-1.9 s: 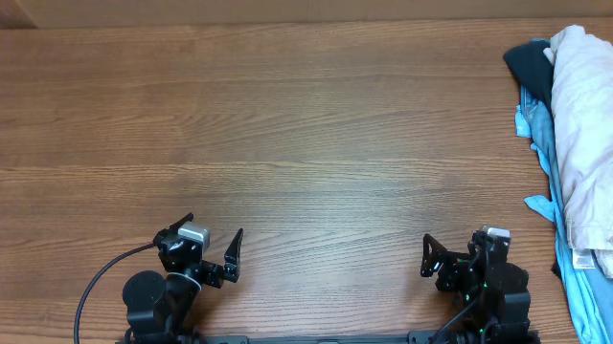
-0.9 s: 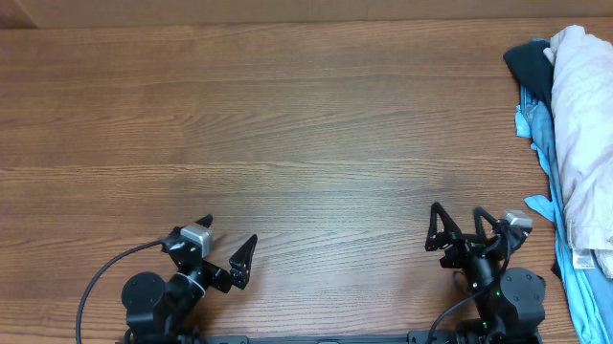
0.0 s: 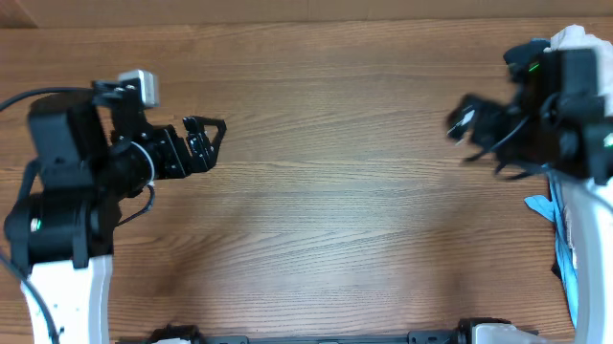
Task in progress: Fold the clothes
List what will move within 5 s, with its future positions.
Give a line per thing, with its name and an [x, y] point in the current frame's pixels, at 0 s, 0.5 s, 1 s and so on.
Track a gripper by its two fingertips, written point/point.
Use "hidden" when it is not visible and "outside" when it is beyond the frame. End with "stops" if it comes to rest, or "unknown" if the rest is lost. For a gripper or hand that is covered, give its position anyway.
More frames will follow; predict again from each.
beige shorts: [588, 145] [588, 145] [575, 150] [474, 153] [379, 156] [375, 158] [375, 151] [370, 137] [368, 132] [332, 124] [296, 125]
robot's left gripper: [177, 134]/[223, 126] [182, 161]/[227, 151] [172, 156]/[221, 149] [160, 139]/[212, 136] [178, 136]/[229, 151] [219, 151]/[261, 162] [218, 148]/[260, 159] [257, 176]/[295, 193] [265, 196]/[290, 206] [225, 168]/[225, 168] [118, 51]/[118, 51]
robot's right gripper: [459, 116]/[509, 141] [590, 185]/[610, 232] [570, 210]/[570, 211] [394, 123]/[395, 123] [341, 119]/[374, 123] [390, 222]/[428, 240] [404, 204]/[405, 204] [419, 119]/[420, 120] [418, 119]/[419, 120] [438, 124]/[439, 124] [440, 102]/[441, 102]

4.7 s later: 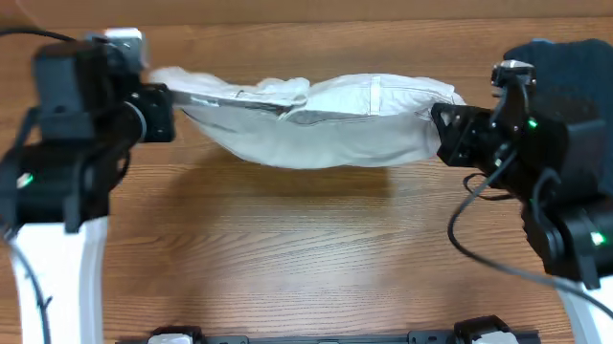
beige shorts: [308, 118] [287, 130] [297, 141] [299, 104] [301, 66] [307, 75] [315, 155] [318, 162] [306, 160] [286, 157] [266, 154]
robot's left gripper: [161, 101]/[161, 101] [84, 76]/[84, 76] [57, 128]/[58, 128] [51, 162]/[51, 162] [57, 102]/[57, 102] [156, 55]/[158, 55] [147, 92]/[185, 98] [209, 127]/[209, 127] [235, 192]/[235, 192] [132, 91]/[144, 87] [213, 78]/[215, 78]
robot's right gripper: [435, 110]/[436, 110] [459, 103]/[460, 103] [491, 121]/[492, 121] [459, 157]/[460, 156] [443, 99]/[444, 98] [416, 84]/[417, 84] [404, 137]/[431, 140] [410, 139]/[422, 143] [409, 133]/[420, 136] [388, 110]/[398, 113] [380, 131]/[380, 131]

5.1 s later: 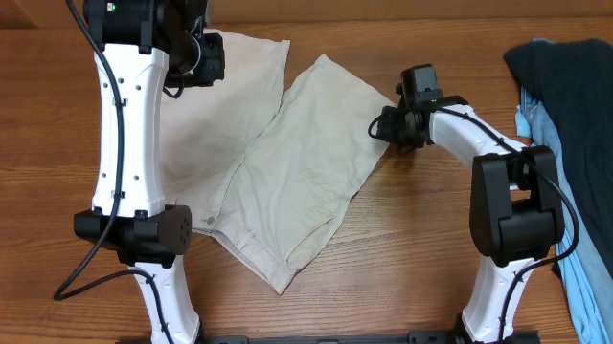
beige shorts: [262, 153] [282, 158] [288, 160] [282, 156] [276, 152] [274, 151] [274, 151] [268, 164] [260, 178] [255, 183] [269, 183]
robot's left gripper: [212, 78]/[214, 78] [206, 79]/[221, 77] [185, 151]/[185, 151] [162, 128]/[162, 128] [121, 62]/[135, 59] [155, 203]/[170, 198] [235, 281]/[253, 271] [233, 284]/[233, 284] [181, 312]/[181, 311] stops
robot's right gripper: [387, 135]/[387, 135] [452, 192]/[452, 192] [406, 125]/[427, 131] [406, 131]/[427, 137] [395, 145]/[415, 151] [395, 151]/[417, 159] [394, 151]/[418, 159] [394, 151]/[418, 159] [366, 103]/[379, 105] [331, 108]/[352, 113] [356, 93]/[357, 93]

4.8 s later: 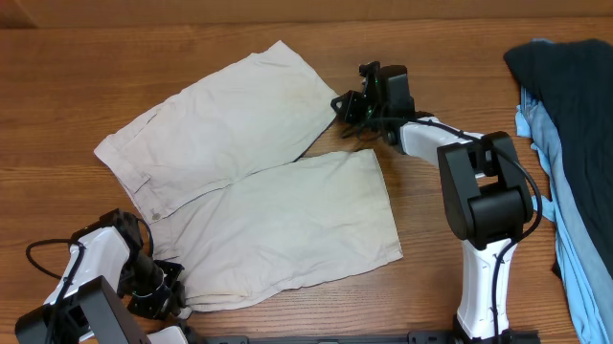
beige shorts: [255, 183] [291, 182] [315, 176] [339, 170] [333, 166] [293, 141] [293, 141] [294, 141] [295, 144] stops
robot's left gripper: [180, 312]/[181, 311] [188, 302]/[191, 296] [163, 224]/[187, 202] [188, 125]/[215, 120] [206, 88]/[207, 88] [158, 67]/[186, 61] [173, 155]/[184, 151] [191, 227]/[205, 223] [196, 237]/[196, 237] [181, 230]/[182, 229] [181, 228]/[181, 228]
robot's right gripper: [335, 103]/[335, 103] [391, 95]/[391, 95] [445, 90]/[457, 107] [366, 151]/[383, 160] [335, 174]/[355, 177] [369, 177]/[397, 183] [384, 219]/[415, 224] [366, 221]/[391, 226] [403, 247]/[403, 247] [384, 189]/[384, 189] [407, 178]/[408, 178]

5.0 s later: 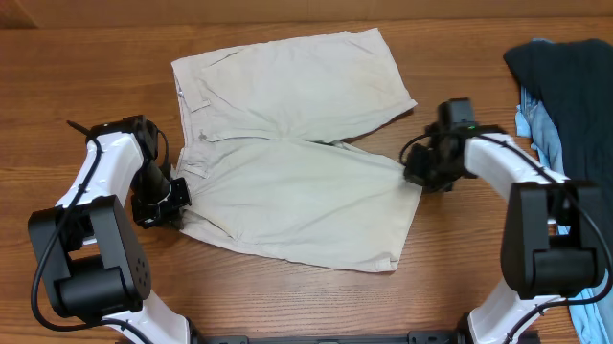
beige shorts: [295, 149] [295, 149] [295, 149] [292, 150] [288, 152] [288, 152] [290, 152] [292, 152] [292, 153] [284, 157] [273, 157]
robot's left gripper: [181, 228]/[181, 228] [165, 203]/[176, 199] [140, 243]/[183, 214] [148, 230]/[182, 205] [142, 216]/[173, 190] [153, 202]/[161, 196] [160, 204]/[162, 203] [168, 218]/[170, 217] [169, 219]/[170, 218] [163, 218]/[164, 218] [135, 244]/[137, 243]
robot's right gripper: [407, 178]/[408, 178] [413, 182]/[418, 185] [413, 195]/[438, 210] [393, 217]/[420, 229] [389, 219]/[415, 229] [389, 220]/[416, 231] [375, 271]/[403, 287] [381, 265]/[392, 274] [373, 267]/[389, 284] [400, 255]/[401, 255] [436, 179]/[437, 180]

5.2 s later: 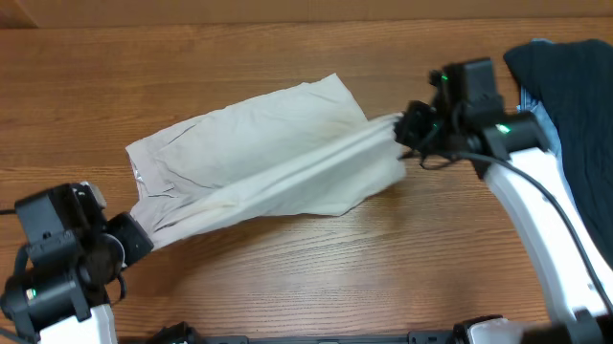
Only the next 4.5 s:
beige shorts: [268, 157] [267, 151] [265, 146] [264, 143] [264, 143] [264, 144] [264, 144] [259, 142] stops
robot's left gripper: [131, 238]/[132, 237] [122, 183]/[123, 182] [113, 184]/[123, 178] [118, 189]/[137, 175] [133, 119]/[161, 110] [153, 101]/[178, 93] [171, 105]/[173, 105] [156, 91]/[158, 90] [159, 97]/[160, 96] [160, 100]/[162, 99]
robot's right gripper: [398, 127]/[398, 127] [366, 72]/[367, 72] [372, 73]/[375, 74] [355, 95]/[390, 107] [342, 124]/[371, 133] [345, 147]/[373, 157] [346, 147]/[374, 156] [371, 87]/[397, 96] [358, 71]/[381, 82] [359, 74]/[373, 81]

